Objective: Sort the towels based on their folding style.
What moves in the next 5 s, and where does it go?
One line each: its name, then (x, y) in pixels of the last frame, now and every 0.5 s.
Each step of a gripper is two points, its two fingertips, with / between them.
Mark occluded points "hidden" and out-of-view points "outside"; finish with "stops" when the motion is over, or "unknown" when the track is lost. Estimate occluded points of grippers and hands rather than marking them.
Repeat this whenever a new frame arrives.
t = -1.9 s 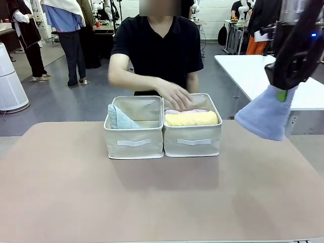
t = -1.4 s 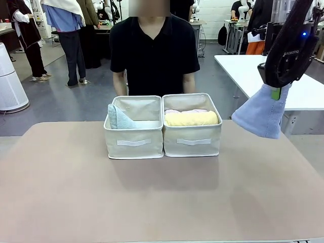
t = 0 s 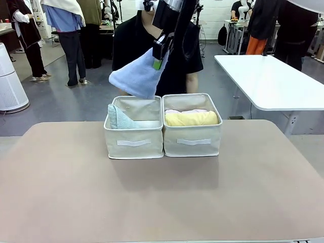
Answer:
periwinkle blue triangle-folded towel: (140, 77) (139, 79) (135, 85) (134, 93) (139, 95) (141, 102) (144, 113) (144, 117) (145, 119) stops
robot's right gripper: (159, 67)/(156, 68) (157, 68)/(155, 69) (151, 78)/(149, 80) (148, 84)/(147, 85) (154, 78)/(153, 80) (154, 92)/(154, 94) (156, 101)/(156, 103) (155, 110)/(155, 112) (156, 113)/(155, 115) (156, 116)/(155, 117) (156, 114)/(155, 118)

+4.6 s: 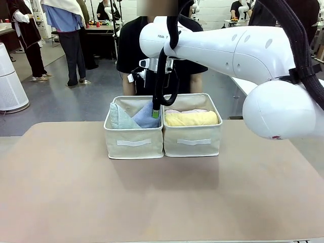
robot's right gripper: (156, 116)/(155, 118) (156, 111)/(155, 118) (155, 108)/(154, 115) (156, 107)/(155, 114) (161, 98)/(159, 106) (168, 85)/(166, 94) (187, 77)/(177, 82) (238, 67)/(220, 68) (266, 71)/(246, 73) (265, 67)/(245, 69) (310, 50)/(304, 42)

